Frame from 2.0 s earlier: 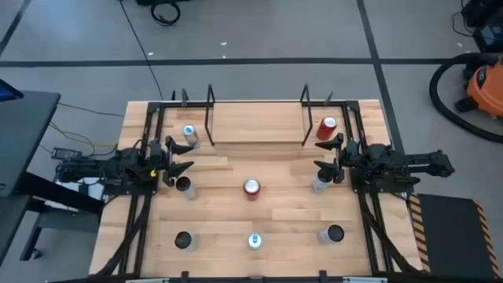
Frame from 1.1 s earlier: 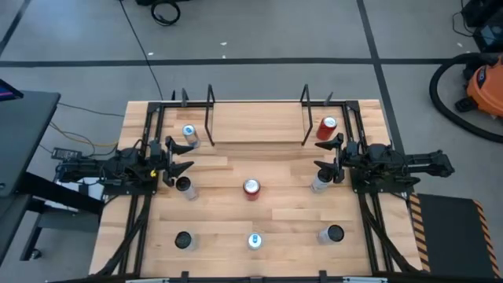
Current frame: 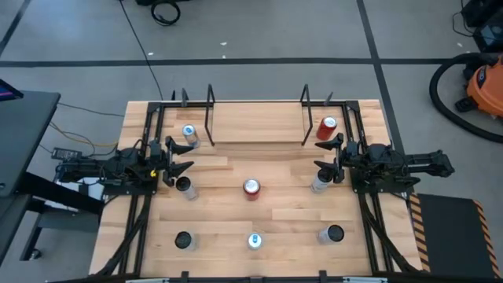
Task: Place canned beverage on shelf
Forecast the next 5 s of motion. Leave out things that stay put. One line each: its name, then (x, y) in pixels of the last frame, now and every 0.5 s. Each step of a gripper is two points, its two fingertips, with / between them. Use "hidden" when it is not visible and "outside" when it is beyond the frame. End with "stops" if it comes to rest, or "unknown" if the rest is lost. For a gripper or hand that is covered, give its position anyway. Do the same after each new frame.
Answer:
robot's right gripper: (313, 161)/(314, 144) (313, 161)/(314, 144) (313, 161)/(314, 144) (314, 161)/(315, 144) (317, 157)/(317, 141) (317, 145)/(322, 130) (321, 137)/(328, 123) (337, 118)/(350, 110) (336, 111)/(352, 106) (331, 118)/(348, 115) (324, 119)/(341, 118)

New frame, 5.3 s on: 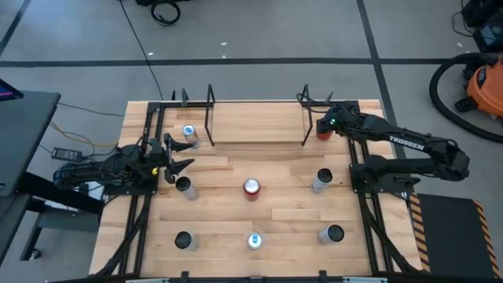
red soda can: (326, 129) (326, 129) (325, 129) (325, 112) (317, 83) (295, 85) (289, 96) (287, 101) (284, 105) (277, 108) (277, 107)
robot's right gripper: (323, 122)/(340, 121) (319, 125)/(336, 122) (320, 124)/(335, 122) (321, 105)/(337, 102) (314, 79)/(329, 76) (291, 82)/(306, 78) (282, 94)/(295, 90) (284, 98)/(297, 92) (278, 102)/(292, 96) (272, 106)/(284, 99) (271, 103)/(285, 96)

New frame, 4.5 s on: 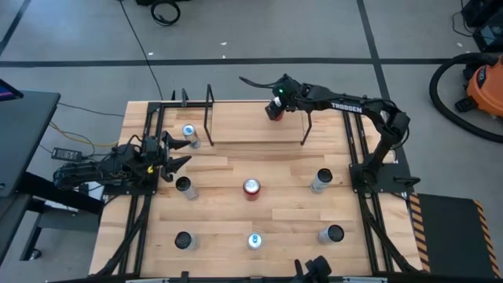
red soda can: (277, 108) (277, 107) (277, 107) (277, 107) (277, 107) (277, 107) (278, 107) (281, 107) (283, 107) (287, 107) (288, 107)
robot's right gripper: (272, 106)/(284, 99) (271, 103)/(285, 96) (268, 99)/(282, 92) (271, 98)/(282, 86) (274, 101)/(283, 90) (275, 107)/(283, 96) (273, 105)/(282, 93) (273, 105)/(282, 94) (279, 104)/(287, 95) (284, 104)/(293, 95) (283, 105)/(293, 96)

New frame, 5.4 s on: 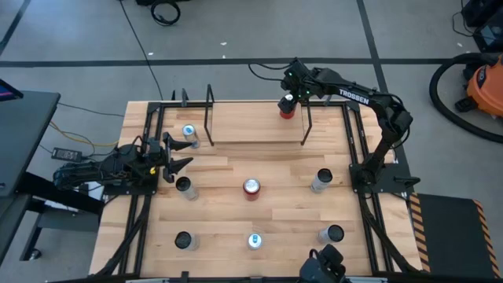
robot's left gripper: (193, 144)/(194, 158) (193, 144)/(194, 158) (193, 144)/(194, 159) (195, 146)/(197, 161) (186, 132)/(192, 145) (185, 121)/(193, 132) (180, 121)/(189, 130) (183, 124)/(192, 132) (185, 125)/(194, 133) (185, 122)/(194, 130) (185, 121)/(193, 131)
robot's right gripper: (282, 106)/(294, 96) (279, 99)/(291, 88) (267, 106)/(277, 97) (264, 110)/(273, 100) (268, 106)/(276, 94) (280, 103)/(289, 90) (281, 109)/(290, 96) stops

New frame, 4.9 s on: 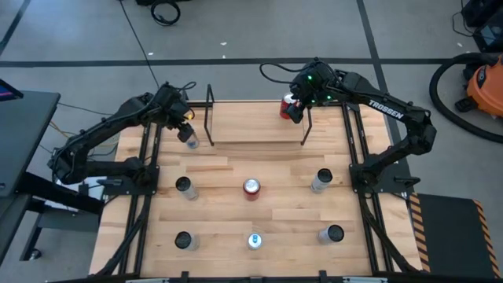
slim silver can: (190, 137) (190, 137) (190, 137) (190, 137) (190, 137) (191, 137) (191, 137) (191, 137) (191, 130) (189, 107) (193, 89)
robot's left gripper: (185, 121)/(193, 130) (185, 121)/(193, 130) (185, 120)/(194, 130) (185, 120)/(194, 129) (181, 125)/(192, 135) (186, 127)/(196, 138) (184, 127)/(194, 138) (185, 130)/(192, 137) (185, 124)/(193, 131) (176, 98)/(186, 105) (181, 79)/(192, 86)
robot's right gripper: (282, 112)/(291, 100) (280, 110)/(289, 97) (270, 96)/(279, 83) (264, 80)/(273, 67) (263, 74)/(272, 61) stops

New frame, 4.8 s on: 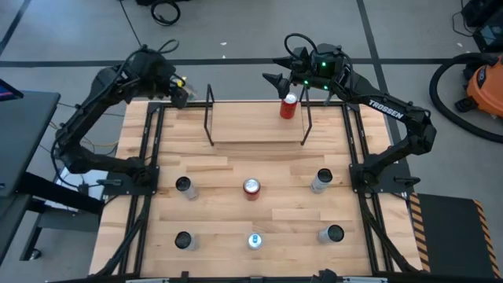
slim silver can: (186, 90) (205, 88) (216, 94) (227, 100) (233, 105) (233, 108) stops
robot's left gripper: (175, 83)/(186, 90) (198, 80)/(208, 87) (221, 87)/(231, 95) (225, 93)/(234, 100) (229, 99)/(236, 107) (228, 99)/(235, 107) (228, 101)/(236, 109) (226, 102)/(234, 111) (226, 101)/(234, 111) (224, 87)/(232, 97) (215, 70)/(224, 82)
robot's right gripper: (263, 75)/(272, 61) (263, 75)/(272, 61) (263, 75)/(272, 61) (262, 74)/(272, 60) (262, 68)/(272, 54) (262, 82)/(271, 68) (260, 87)/(269, 73) (260, 87)/(269, 73) (261, 86)/(270, 72) (259, 93)/(266, 78) (249, 98)/(255, 81)

